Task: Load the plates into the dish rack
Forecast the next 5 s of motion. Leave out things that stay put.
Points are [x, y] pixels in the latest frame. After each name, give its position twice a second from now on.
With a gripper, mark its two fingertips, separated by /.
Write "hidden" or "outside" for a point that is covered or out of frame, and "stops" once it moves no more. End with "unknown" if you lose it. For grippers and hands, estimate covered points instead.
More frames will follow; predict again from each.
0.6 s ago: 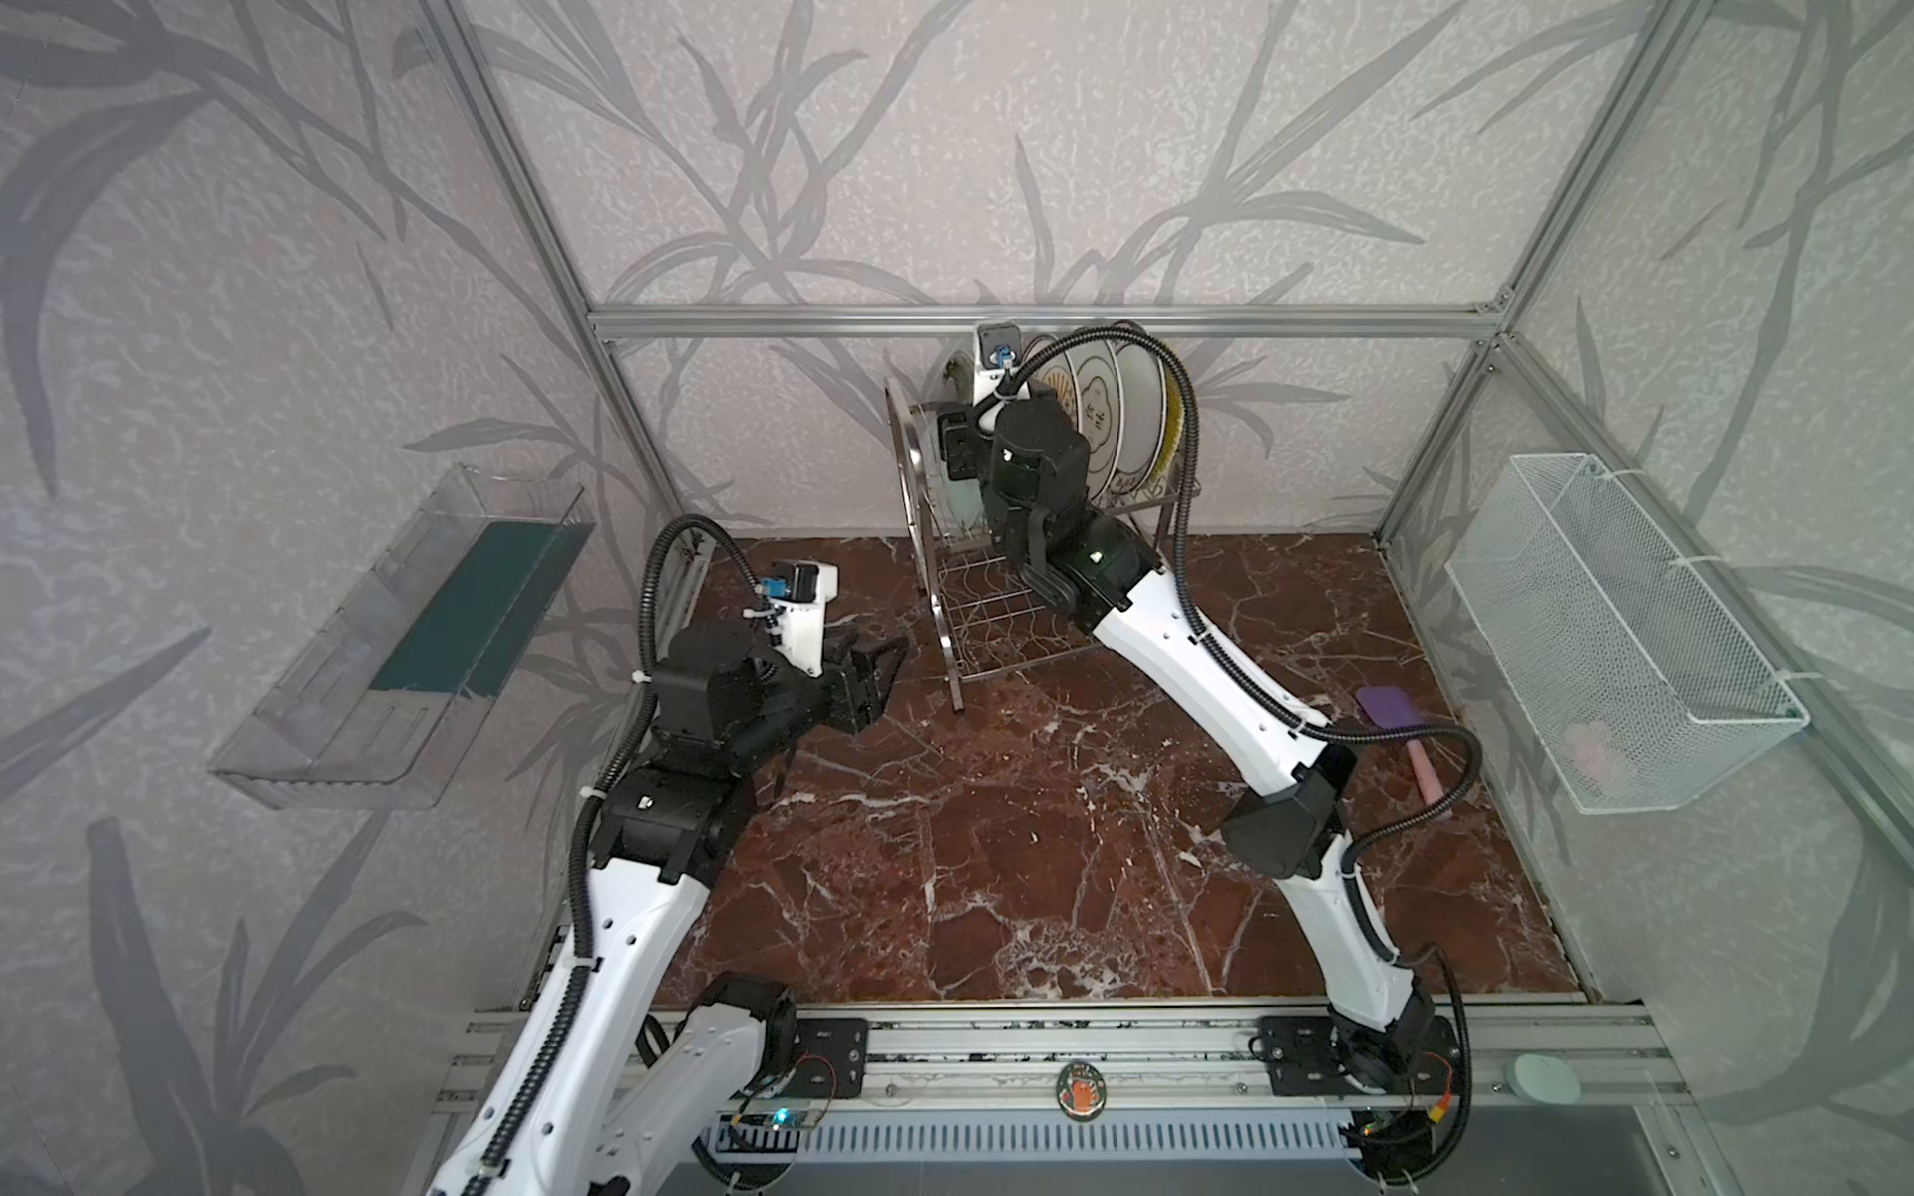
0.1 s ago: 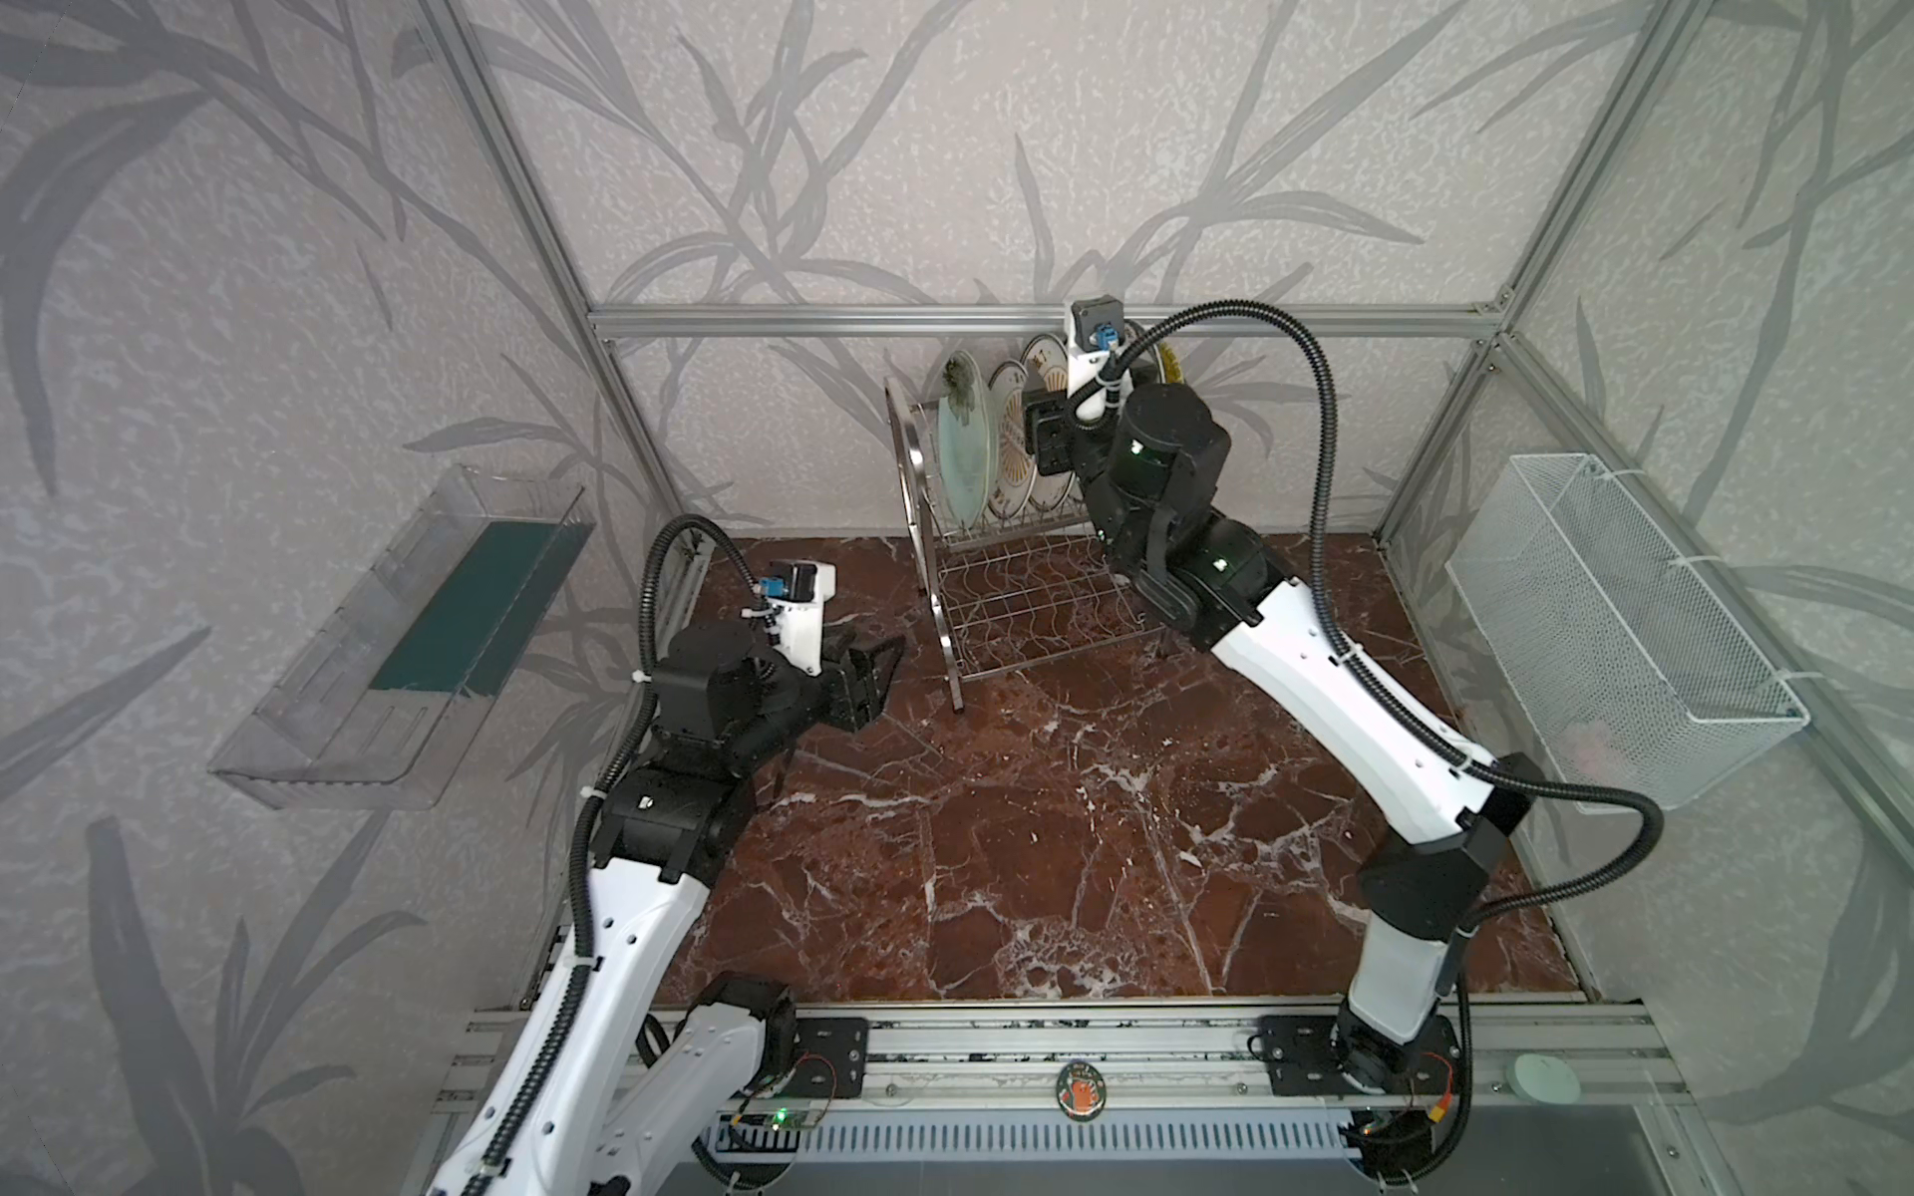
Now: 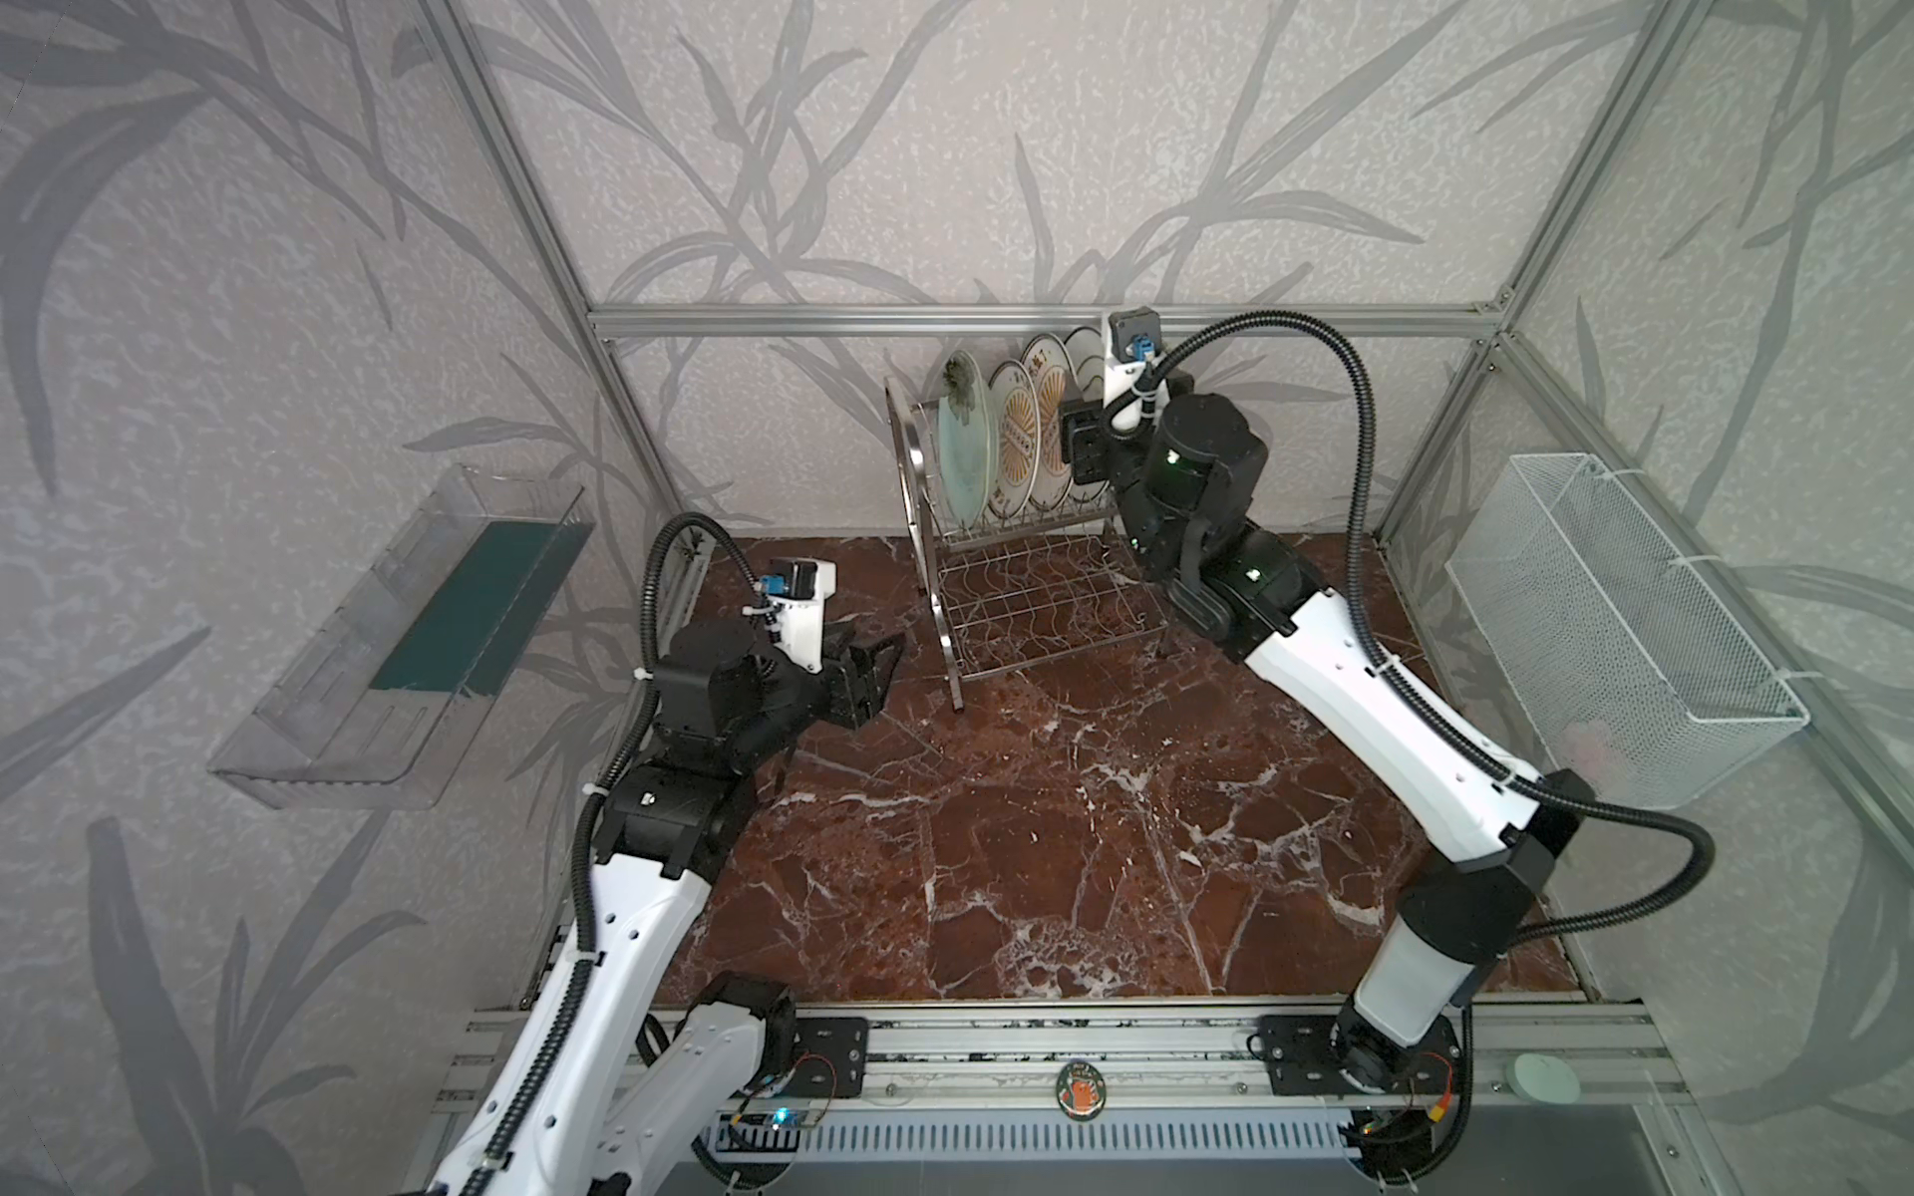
robot's left gripper: [859, 627]/[902, 638] [853, 615]/[898, 622] [831, 592]/[905, 596] [802, 582]/[884, 583] [780, 604]/[863, 596] [737, 654]/[819, 636] [706, 711]/[782, 685] [720, 720]/[793, 698] [750, 701]/[820, 690] stops
robot's right gripper: [1069, 374]/[1141, 359] [1253, 449]/[1328, 448] [1288, 501]/[1374, 508] [1297, 519]/[1392, 530] [1306, 567]/[1399, 578] [1308, 627]/[1393, 642] [1307, 645]/[1390, 659] [1315, 653]/[1397, 669] [1314, 656]/[1397, 671] [1307, 666]/[1388, 678] [1292, 686]/[1370, 696]

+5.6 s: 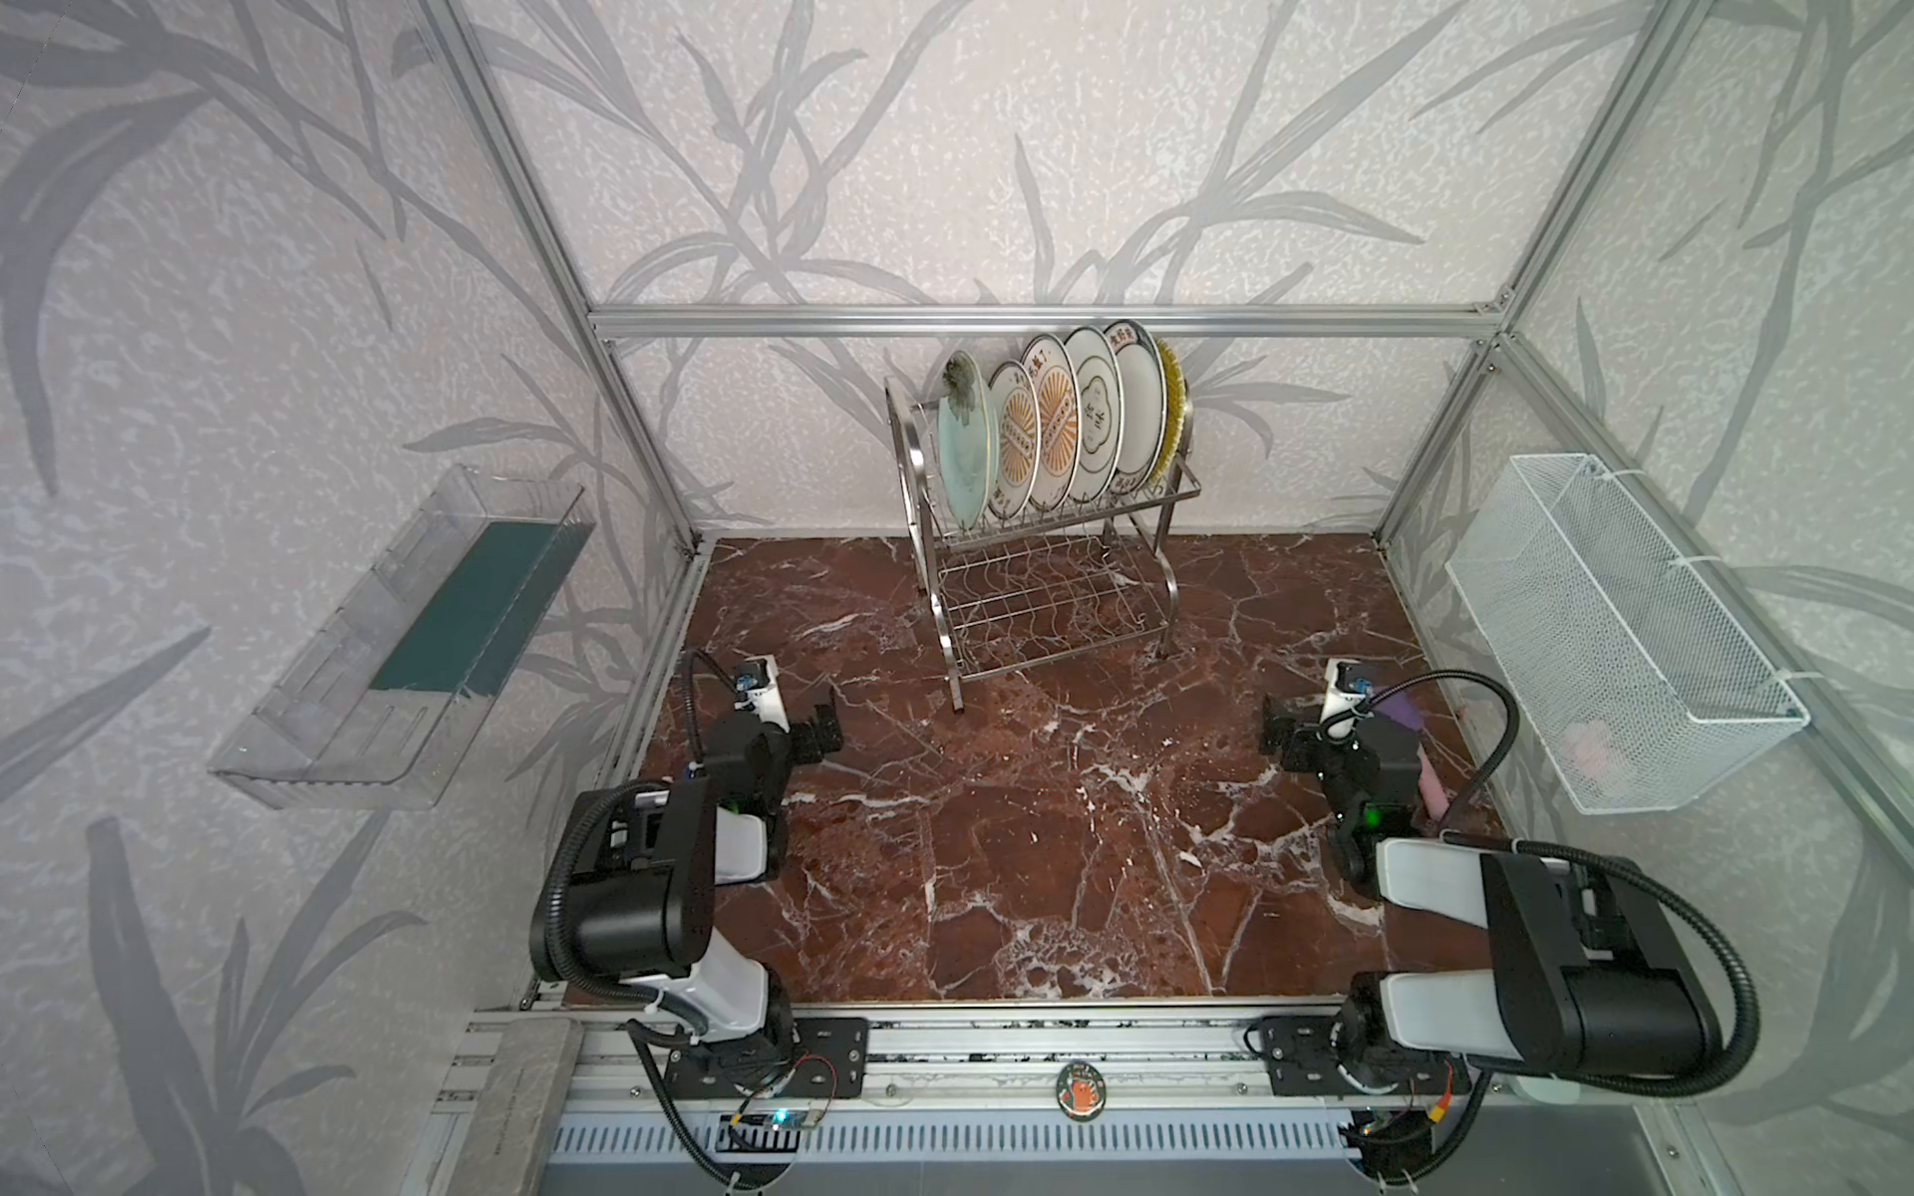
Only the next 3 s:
robot's right gripper: [1267, 698]/[1341, 702] [1236, 709]/[1306, 705] [1231, 696]/[1302, 689] [1208, 705]/[1273, 685] stops

